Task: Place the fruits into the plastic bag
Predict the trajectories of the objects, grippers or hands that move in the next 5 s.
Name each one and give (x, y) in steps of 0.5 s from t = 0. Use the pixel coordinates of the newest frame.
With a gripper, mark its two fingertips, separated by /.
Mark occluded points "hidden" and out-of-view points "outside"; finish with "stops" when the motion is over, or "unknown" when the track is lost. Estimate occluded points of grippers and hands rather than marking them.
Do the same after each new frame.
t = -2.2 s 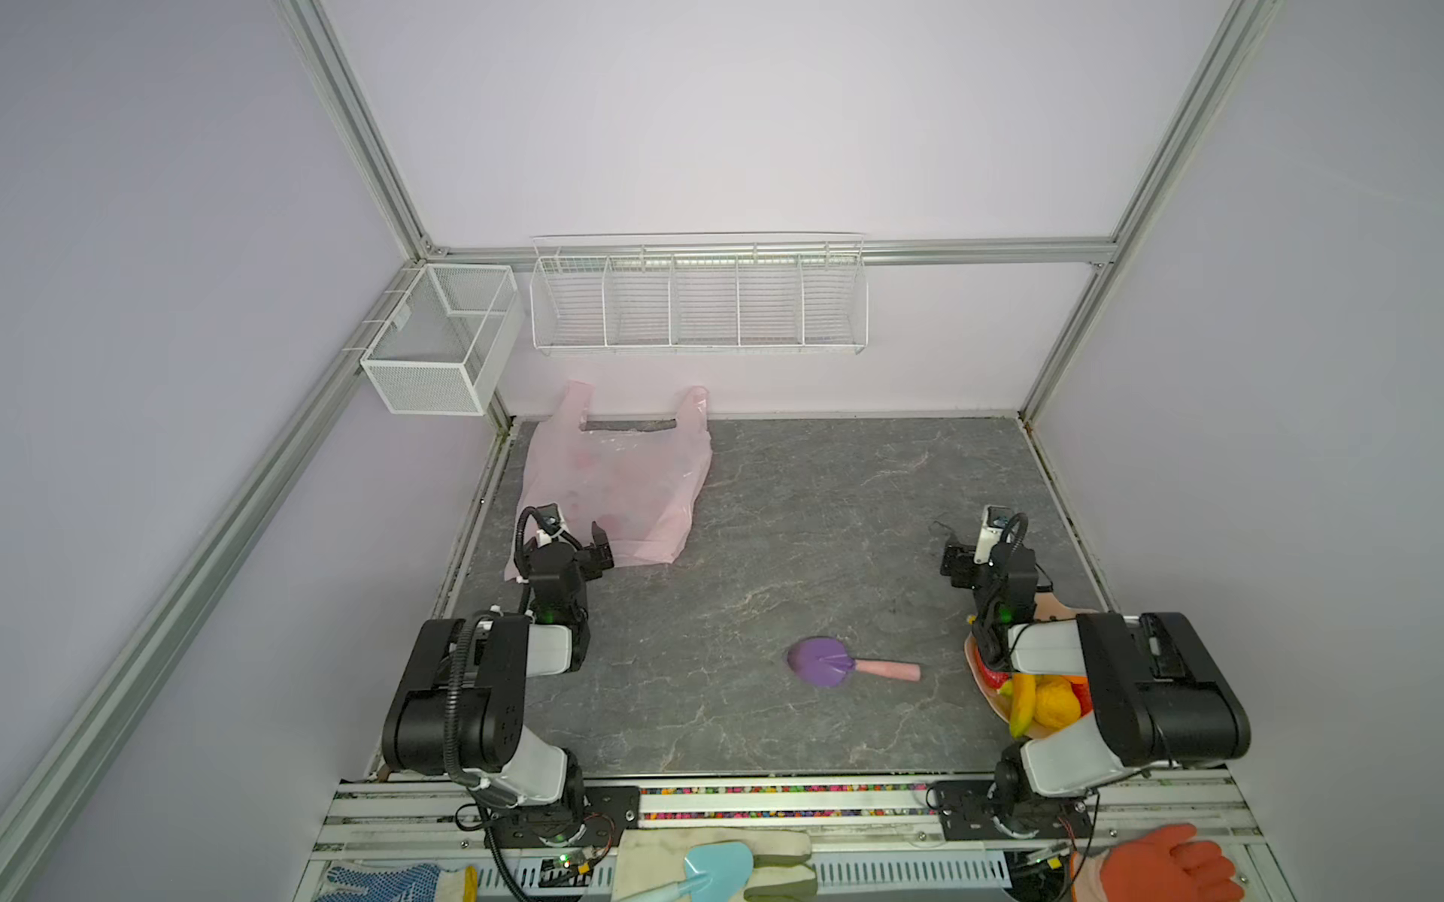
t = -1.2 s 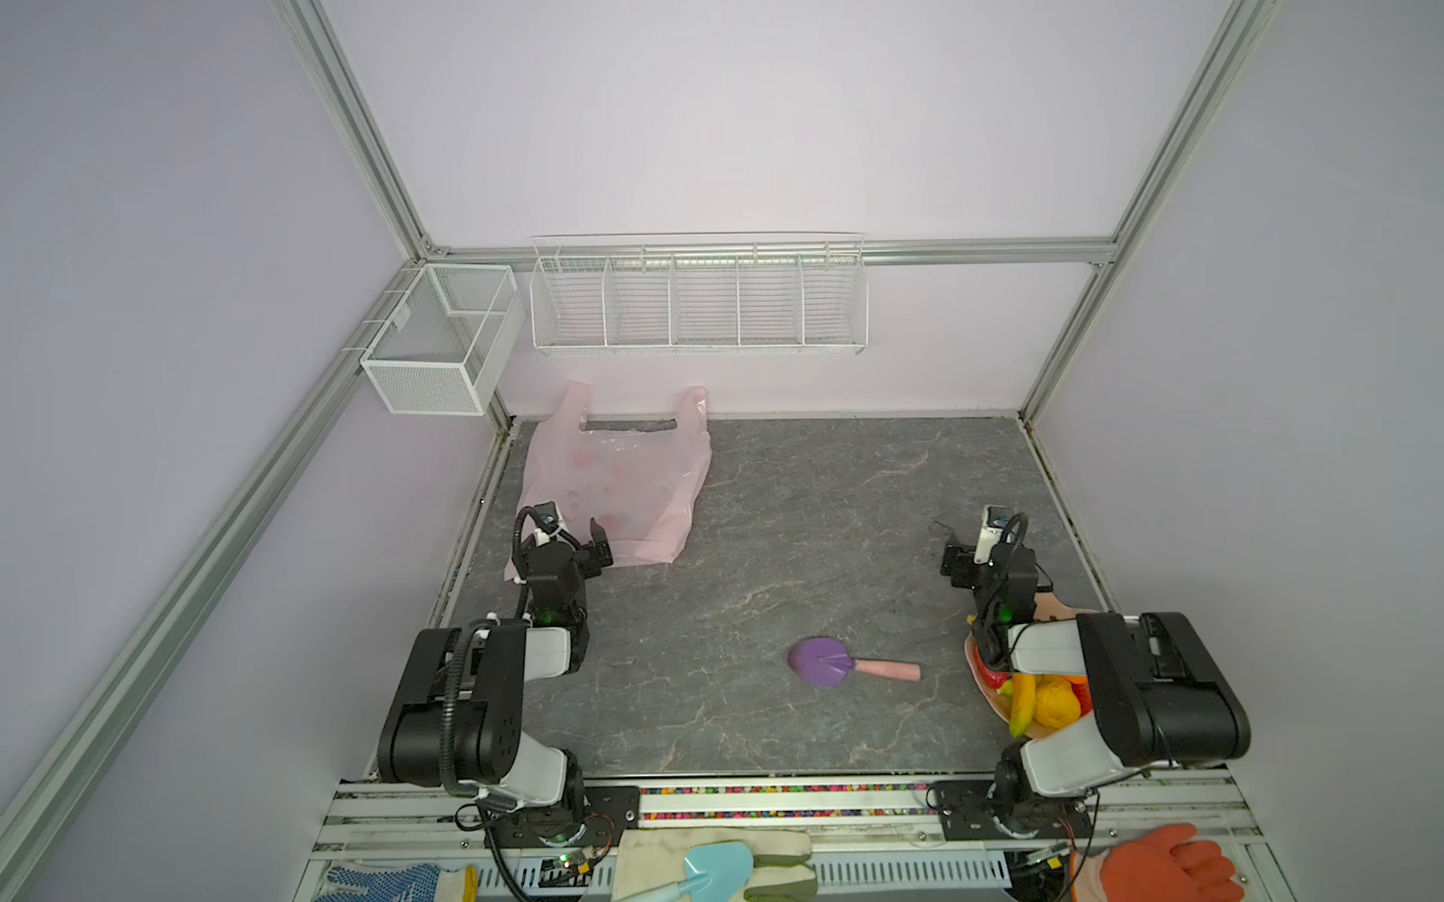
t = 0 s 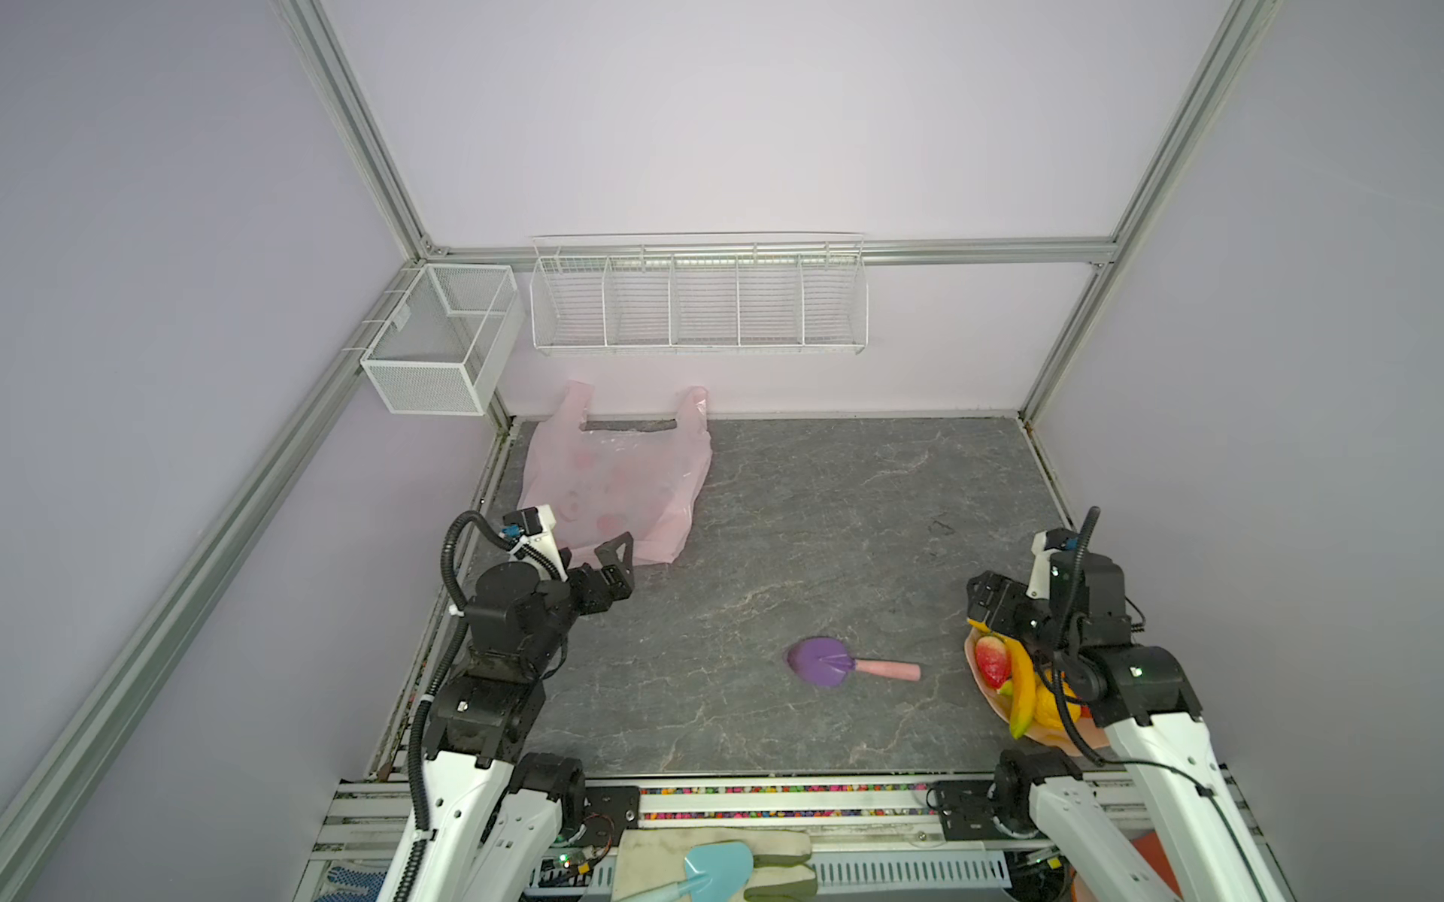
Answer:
pink plastic bag: (614, 487) (614, 487) (609, 494) (603, 502) (652, 528) (723, 557) (726, 562) (715, 591) (696, 605) (681, 600) (681, 598)
robot's left gripper: (571, 551)/(627, 537) (610, 541)/(664, 526) (663, 476)/(712, 476) (673, 490)/(687, 492) (728, 561)/(729, 562) (732, 620)/(733, 621) (679, 594)/(697, 631) (618, 484)/(693, 506) (737, 531)/(788, 558) (742, 588)/(783, 618) (720, 620)/(747, 642)
robot's right gripper: (970, 583)/(1021, 603) (942, 597)/(986, 614) (924, 588)/(963, 604) (897, 566)/(933, 583) (864, 499)/(898, 523) (840, 473)/(876, 490) (793, 591)/(825, 605) (756, 613)/(798, 622) (871, 577)/(916, 588) (914, 608)/(962, 624) (904, 602)/(952, 618)

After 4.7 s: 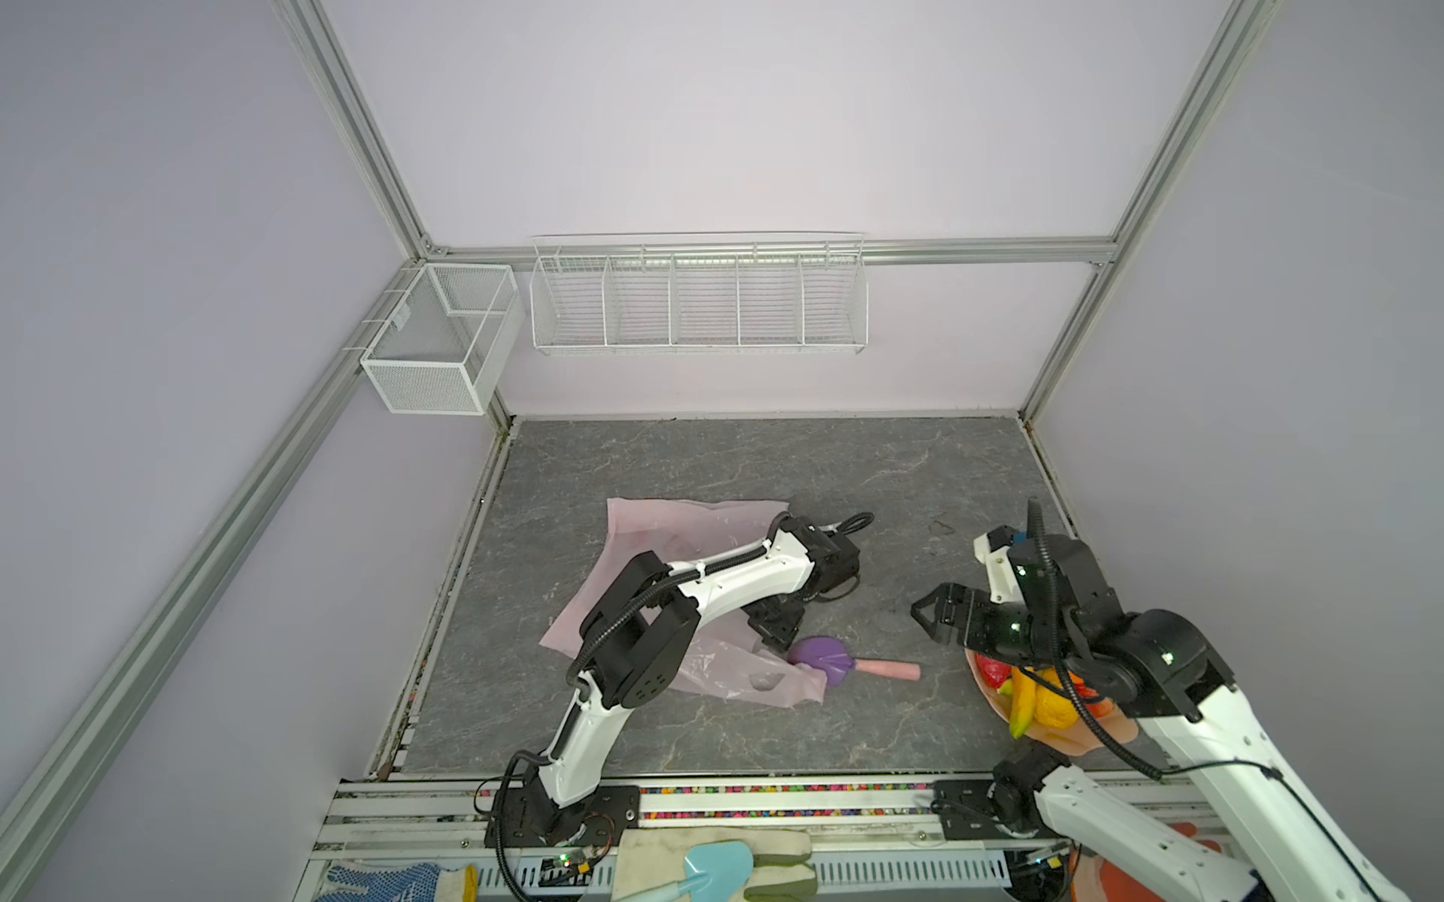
pink plastic bag: (681, 600) (681, 598) (706, 593) (722, 591) stops
red strawberry: (993, 663) (993, 663) (993, 663) (993, 663) (993, 665) (993, 667) (996, 669) (997, 668) (995, 663) (988, 651) (946, 630)
robot's left gripper: (726, 610)/(763, 641) (731, 621)/(732, 622) (728, 584)/(729, 585) (729, 564)/(730, 565) (735, 569)/(737, 570) stops
robot's right gripper: (913, 610)/(961, 627) (902, 600)/(949, 617) (920, 612)/(971, 633) (974, 627)/(1034, 659) (983, 646)/(1039, 674) (977, 645)/(1019, 668) (980, 649)/(1014, 669) (985, 647)/(1009, 661) (986, 642)/(1007, 655) (986, 621)/(1006, 634) (954, 602)/(969, 616)

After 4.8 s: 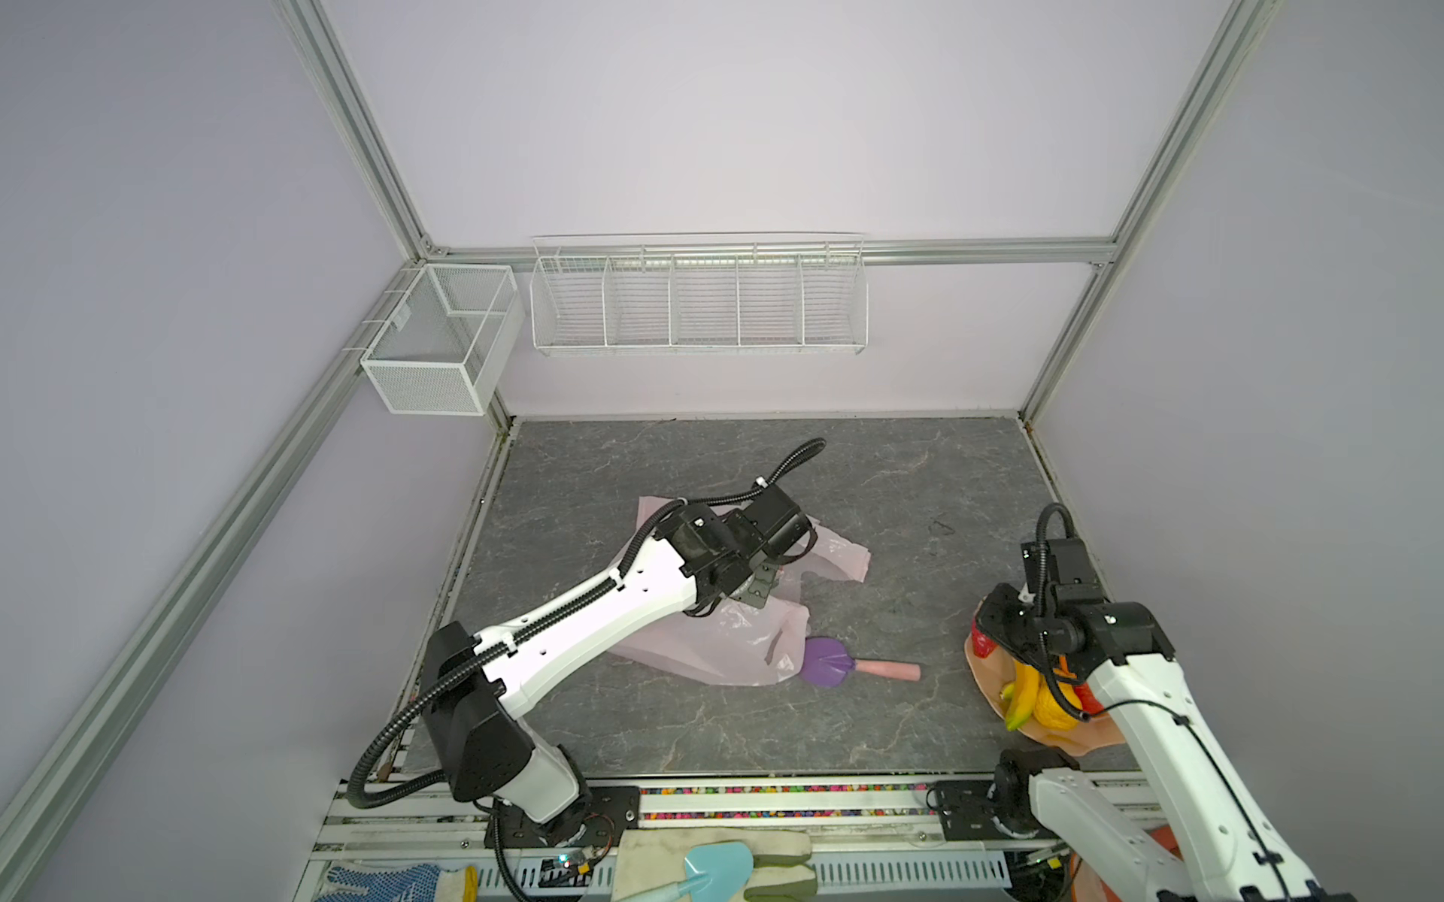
red strawberry: (984, 640) (890, 614) (817, 596) (792, 591) hidden hidden hidden (808, 573) stops
robot's left gripper: (737, 572)/(739, 573) (739, 573)/(741, 574) (746, 571)/(747, 572) (754, 570)/(755, 571) (741, 580)/(743, 580) (735, 579)/(736, 580) (773, 571)/(774, 572) (743, 575)/(745, 576) (761, 580)/(763, 581) stops
robot's right gripper: (979, 616)/(997, 630) (896, 584)/(907, 597) (803, 587)/(814, 599) (749, 584)/(759, 596) (688, 578)/(695, 591) (677, 577)/(699, 612) (739, 583)/(781, 615) (813, 590)/(862, 612) (901, 583)/(954, 605) (980, 610)/(1042, 643) (997, 625)/(1061, 651)

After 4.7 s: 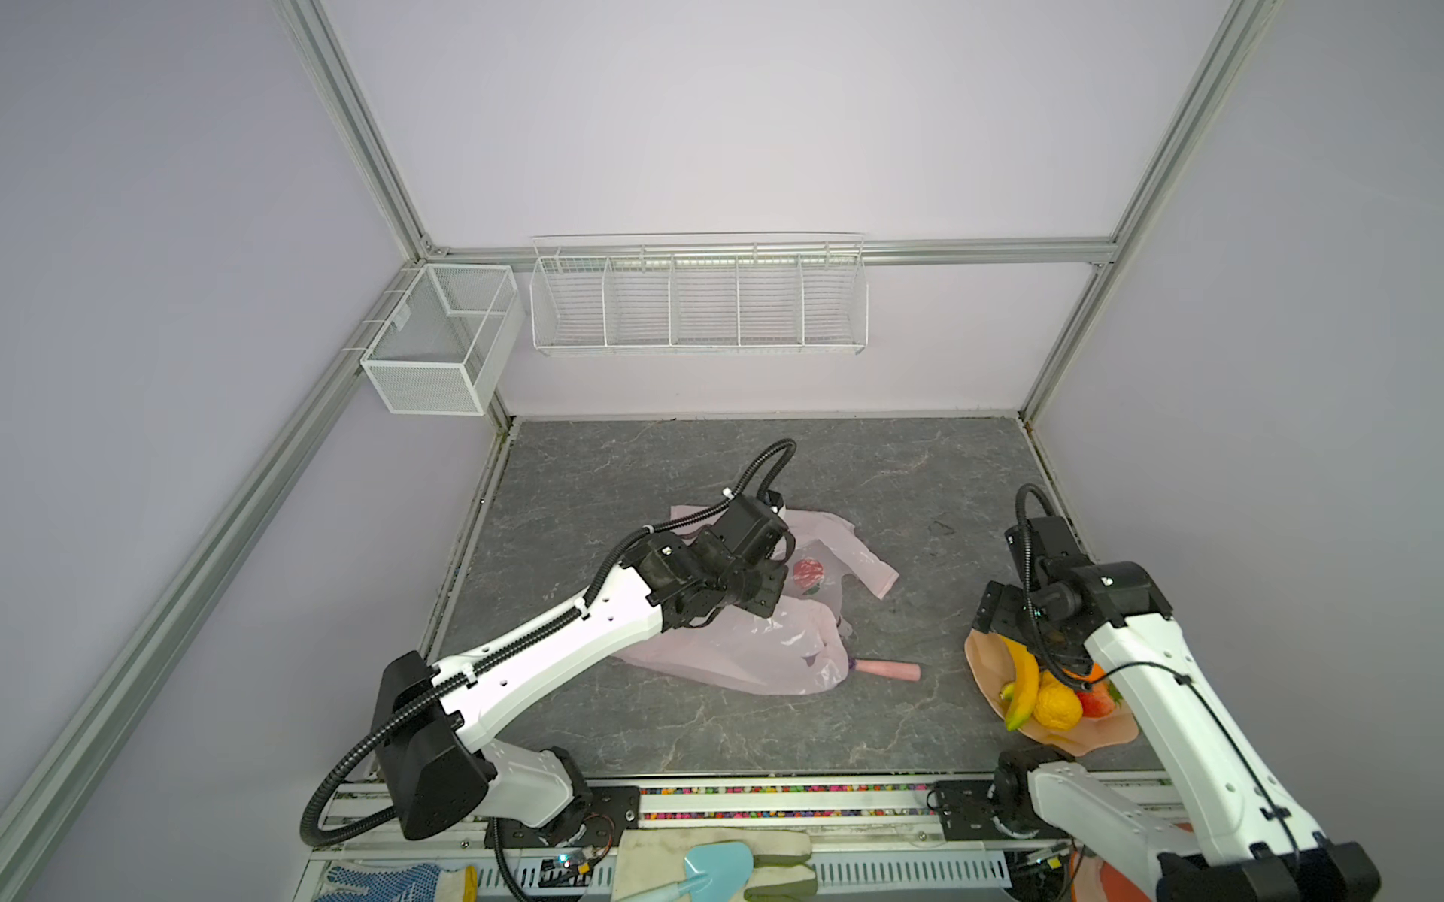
robot's right gripper: (989, 621)/(1056, 650) (997, 629)/(1053, 651) (999, 635)/(1043, 653) (994, 630)/(1030, 644) (996, 638)/(1026, 652) (994, 635)/(1018, 647) (996, 636)/(1012, 645) (1001, 619)/(1012, 626) (992, 617)/(1023, 636) (983, 641)/(1012, 657) (994, 629)/(1009, 639)

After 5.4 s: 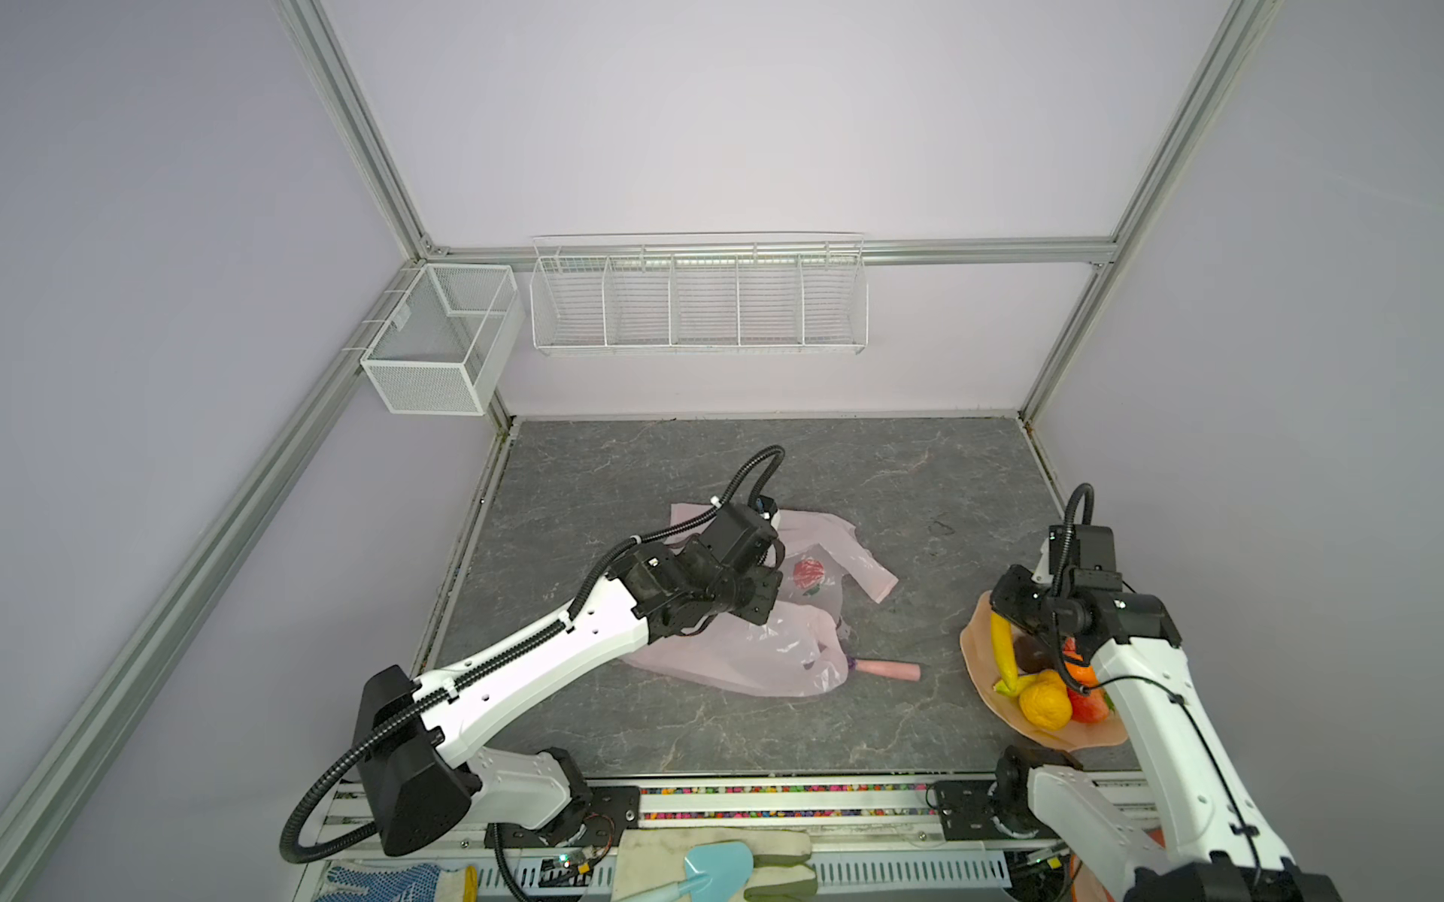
yellow banana: (1004, 640) (949, 639) (895, 637) (862, 636) hidden hidden hidden hidden hidden hidden hidden
robot's right gripper: (993, 595)/(1007, 605) (911, 588)/(923, 587) (856, 628)/(865, 619) (829, 636)/(837, 626) (785, 597)/(794, 589) (765, 589)/(777, 590) (743, 579)/(752, 586) (720, 579)/(741, 607) (725, 592)/(763, 632) (773, 601)/(819, 632) (834, 606)/(887, 616)

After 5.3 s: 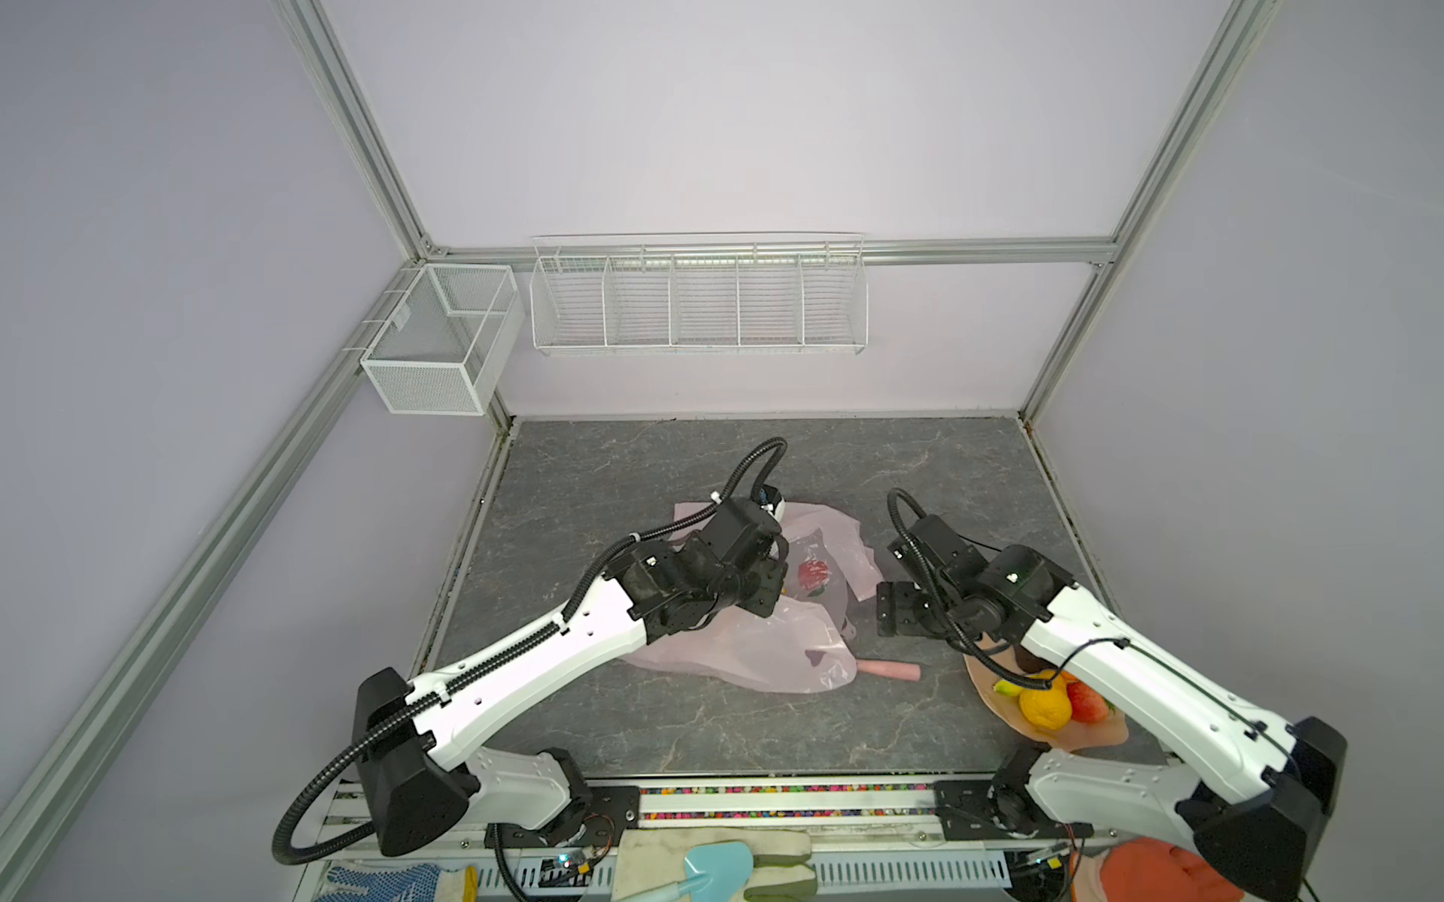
round yellow-orange fruit: (1045, 704) (1045, 704) (1045, 704) (1045, 704) (1044, 703) (1040, 697) (1040, 686) (1027, 665) (996, 623) (942, 591) (905, 591)
robot's right gripper: (880, 614)/(936, 617) (967, 623)/(1029, 643) (1020, 673)/(1078, 714) (1023, 676)/(1074, 723) (1018, 672)/(1069, 722) (1024, 680)/(1057, 714) (1027, 670)/(1056, 701) (1022, 660)/(1050, 693) (979, 594)/(991, 626) (928, 577)/(936, 604) (850, 578)/(872, 590)

